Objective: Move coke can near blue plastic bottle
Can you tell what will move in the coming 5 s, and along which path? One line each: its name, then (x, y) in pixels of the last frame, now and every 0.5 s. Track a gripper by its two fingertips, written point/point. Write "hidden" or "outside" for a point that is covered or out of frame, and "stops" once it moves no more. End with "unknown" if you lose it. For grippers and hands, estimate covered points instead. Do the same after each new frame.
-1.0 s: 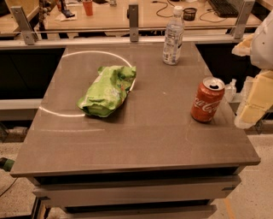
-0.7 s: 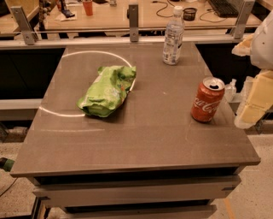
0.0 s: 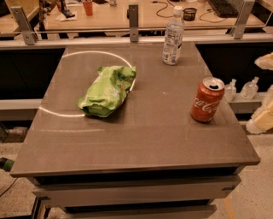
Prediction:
robot gripper: (248, 128)/(256, 62) (243, 136)/(264, 79) (238, 144)/(271, 96) (229, 144)/(270, 101) (227, 143)/(269, 101) (214, 136)/(256, 97) (205, 128)/(246, 90) (199, 126)/(236, 89) (194, 122)/(228, 84) (192, 110)/(219, 82) (195, 99)/(213, 86)

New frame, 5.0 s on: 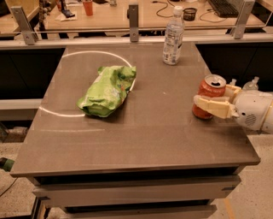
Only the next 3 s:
red coke can: (209, 97) (211, 84) (210, 73) (207, 64) (204, 55) (196, 51) (194, 49)
robot gripper: (195, 99)/(213, 86) (197, 86)/(216, 73) (196, 75)/(214, 63) (194, 65)/(209, 55) (192, 55)/(204, 47) (185, 51)/(198, 44) (184, 49)/(200, 42)

